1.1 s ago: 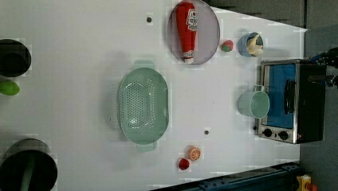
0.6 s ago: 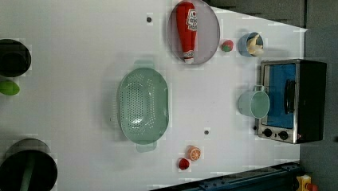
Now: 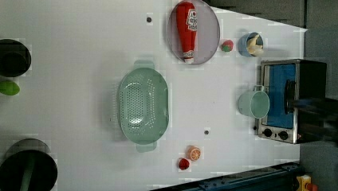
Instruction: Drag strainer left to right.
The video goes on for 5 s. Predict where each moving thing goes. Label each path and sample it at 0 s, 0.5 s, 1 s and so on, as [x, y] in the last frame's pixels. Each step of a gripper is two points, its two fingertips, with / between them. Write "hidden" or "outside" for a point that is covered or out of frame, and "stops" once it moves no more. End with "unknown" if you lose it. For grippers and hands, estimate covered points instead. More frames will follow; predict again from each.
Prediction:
green oval strainer: [144, 106] [144, 106] [144, 106] [144, 106] [144, 107] [149, 108] [161, 110] [177, 104] [190, 101] [202, 100] [215, 99]
black robot gripper: [289, 103]/[298, 129] [216, 103]/[227, 129] [148, 103]/[160, 129] [142, 102]/[149, 127] [145, 98]/[150, 123] [152, 96]/[157, 121] [164, 99]/[168, 123] [180, 93]/[183, 115] [197, 90]/[198, 111] [209, 89]/[209, 110] [221, 88]/[221, 109]

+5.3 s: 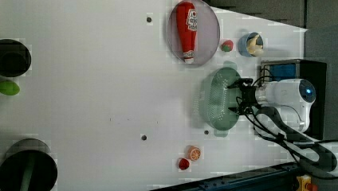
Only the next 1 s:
green oval strainer: [222, 99] [229, 102] [230, 102]
black robot gripper: [227, 87]/[228, 108] [233, 90]/[235, 110] [232, 88]/[239, 108]

